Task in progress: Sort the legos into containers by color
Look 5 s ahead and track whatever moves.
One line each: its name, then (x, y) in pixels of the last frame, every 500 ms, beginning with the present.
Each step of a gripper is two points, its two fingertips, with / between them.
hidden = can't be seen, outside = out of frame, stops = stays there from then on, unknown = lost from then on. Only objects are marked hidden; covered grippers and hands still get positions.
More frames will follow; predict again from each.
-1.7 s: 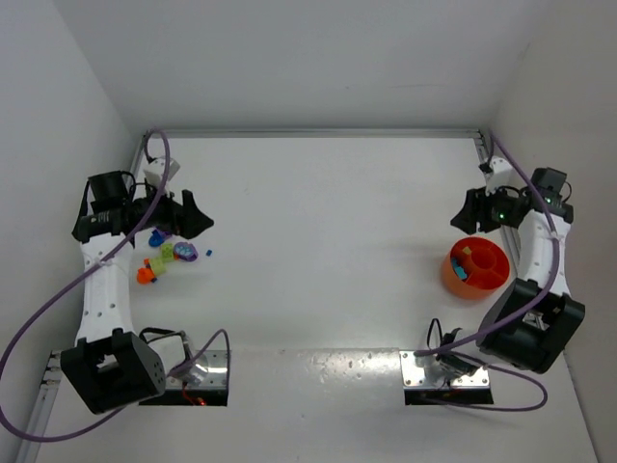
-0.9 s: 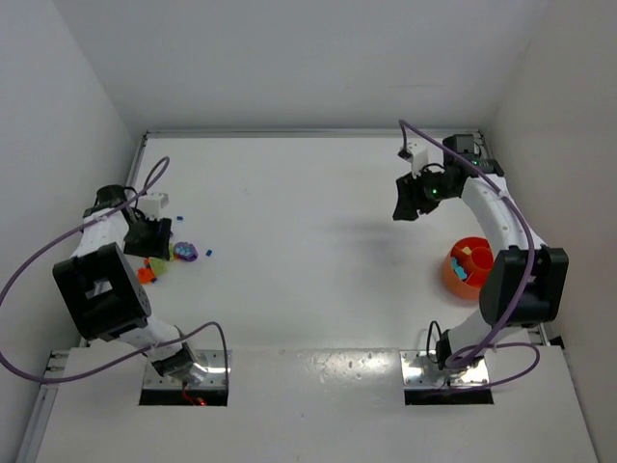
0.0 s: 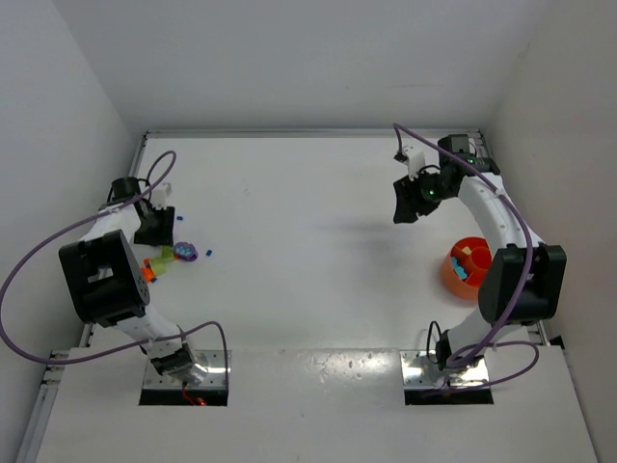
lime green lego brick: (168, 252) (168, 252) (169, 253) (174, 251) (220, 217) (267, 228) (278, 231) (282, 232) (283, 233) (306, 221) (386, 222)
robot's left gripper: (156, 243)/(172, 243) (157, 244)/(174, 245) (162, 253)/(177, 253) (171, 250)/(181, 251) (210, 213)/(217, 219) (264, 227)/(268, 236) (278, 230)/(282, 239) (277, 230)/(282, 239) (276, 230)/(281, 239) (268, 221)/(283, 246) (249, 210)/(267, 234)
robot's right gripper: (395, 220)/(406, 212) (396, 220)/(408, 212) (397, 220)/(408, 212) (394, 220)/(405, 213) (358, 214)/(365, 210) (307, 213)/(315, 213) (287, 217)/(296, 218) (278, 229)/(287, 230) (278, 232)/(281, 233) (307, 221)/(309, 221) (424, 189)/(427, 187)

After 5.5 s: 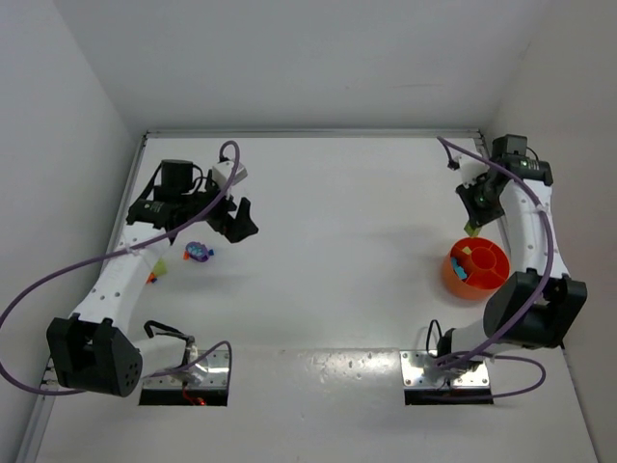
lime green lego brick: (472, 229) (475, 233) (477, 237) (478, 240) (478, 243) stops
robot's left gripper: (236, 207)/(257, 228) (235, 207)/(255, 227) (234, 207)/(254, 226) (233, 206)/(253, 226) (231, 206)/(252, 225) (210, 203)/(235, 218) (125, 240)/(159, 245) (132, 261)/(165, 258) (149, 260)/(170, 257) (148, 264)/(170, 260) (157, 267)/(173, 264)
robot's right gripper: (475, 225)/(478, 223) (476, 230)/(480, 228) (480, 235)/(483, 234) (479, 237)/(483, 236) (477, 240)/(485, 236) (476, 227)/(485, 223) (453, 211)/(463, 207) (438, 215)/(454, 208) stops

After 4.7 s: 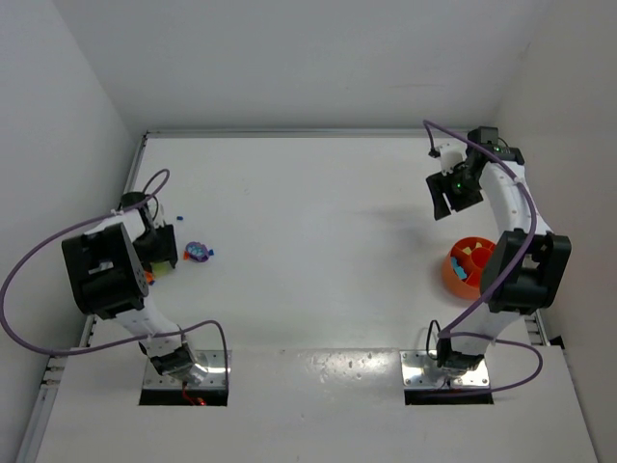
lime green lego brick: (160, 266) (167, 263) (183, 230) (257, 216) (288, 222) (295, 224) (298, 225) (344, 205) (427, 200) (469, 232) (474, 236)
robot's left gripper: (152, 269)/(174, 265) (163, 264)/(174, 262) (183, 225)/(192, 226) (263, 219)/(269, 226) (289, 226)/(295, 235) (291, 225)/(297, 233) (290, 223)/(296, 231) (263, 203)/(287, 224) (236, 193)/(265, 210) stops
robot's right gripper: (437, 217)/(455, 210) (437, 217)/(454, 211) (410, 190)/(422, 183) (366, 191)/(374, 193) (313, 211)/(323, 217) (292, 217)/(305, 223) (288, 225)/(292, 227) (331, 205)/(334, 207) (433, 198)/(439, 197) (468, 235)/(474, 234) (468, 238)/(474, 237)

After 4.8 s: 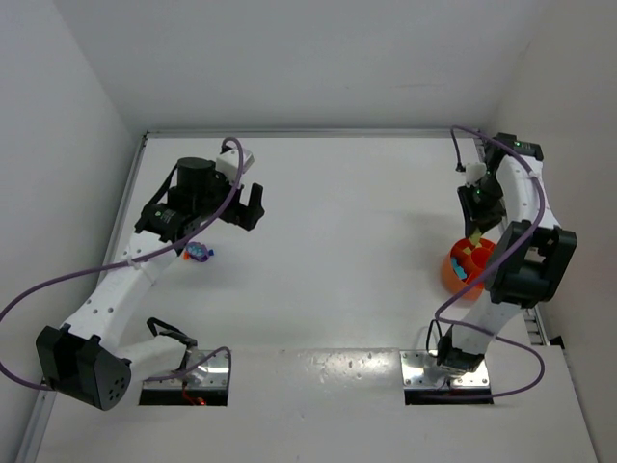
robot's left gripper: (233, 193)/(262, 210) (232, 193)/(261, 209) (233, 194)/(262, 210) (234, 194)/(263, 210) (221, 192)/(252, 204) (207, 190)/(239, 203) (194, 202)/(226, 212) (175, 205)/(206, 218) (163, 214)/(182, 240) (187, 222)/(187, 250) (200, 222)/(195, 246)
robot's right gripper: (470, 236)/(476, 236) (468, 236)/(474, 236) (468, 240)/(474, 240) (466, 245)/(477, 244) (468, 212)/(482, 210) (485, 230)/(499, 228) (493, 247)/(506, 245) (468, 200)/(497, 193) (420, 192)/(437, 183) (381, 200)/(398, 192) (378, 204)/(396, 195)

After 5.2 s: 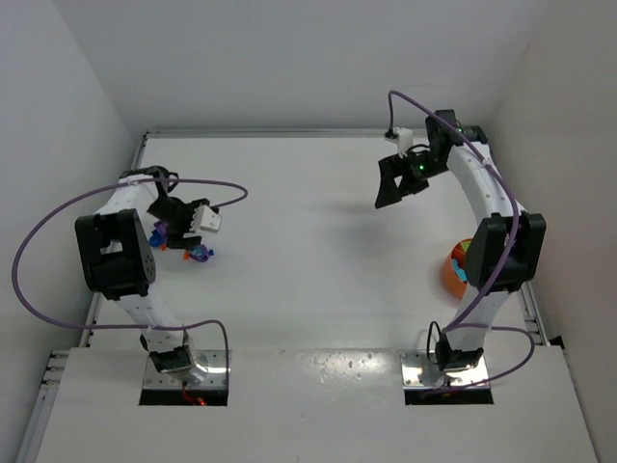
purple oval lego with teal print: (197, 252) (199, 255) (200, 251) (212, 239) (264, 200) (305, 183) (306, 181) (308, 180) (334, 175) (409, 170) (484, 199)
robot's left gripper: (199, 226)/(194, 249) (203, 246)/(197, 267) (199, 239)/(196, 259) (208, 234)/(207, 249) (280, 188)/(283, 205) (300, 179)/(308, 194) (299, 177)/(308, 192) (297, 175)/(306, 189) (293, 173)/(310, 197) (286, 162)/(305, 186) (294, 159)/(312, 181)
robot's right gripper: (377, 205)/(396, 197) (378, 208)/(397, 200) (378, 207)/(397, 199) (366, 202)/(383, 203) (318, 168)/(336, 175) (309, 169)/(327, 177) (304, 169)/(318, 178) (304, 180)/(311, 184) (319, 177)/(324, 180) (415, 172)/(424, 171) (484, 215)/(496, 213)

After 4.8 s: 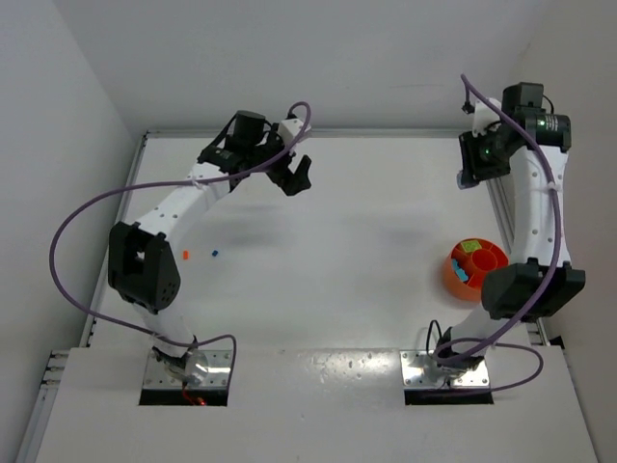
purple oval lego with teal print: (467, 178) (517, 240) (512, 269) (507, 265) (507, 265) hidden hidden hidden hidden hidden hidden
robot's left gripper: (291, 161)/(309, 184) (301, 151)/(317, 172) (303, 151)/(319, 173) (306, 153)/(321, 177) (305, 151)/(320, 175) (303, 150)/(319, 173) (289, 139)/(311, 158) (174, 157)/(197, 159) (158, 207)/(183, 205) (150, 217)/(172, 214) (150, 221)/(172, 217)
robot's right gripper: (466, 181)/(477, 179) (512, 238)/(524, 238) (507, 268)/(518, 270) (503, 264)/(513, 267) (503, 262)/(513, 264) (500, 253)/(519, 258) (492, 225)/(514, 229) (460, 196)/(478, 196) (437, 197)/(454, 195) (438, 200)/(455, 198) (439, 205)/(456, 202)

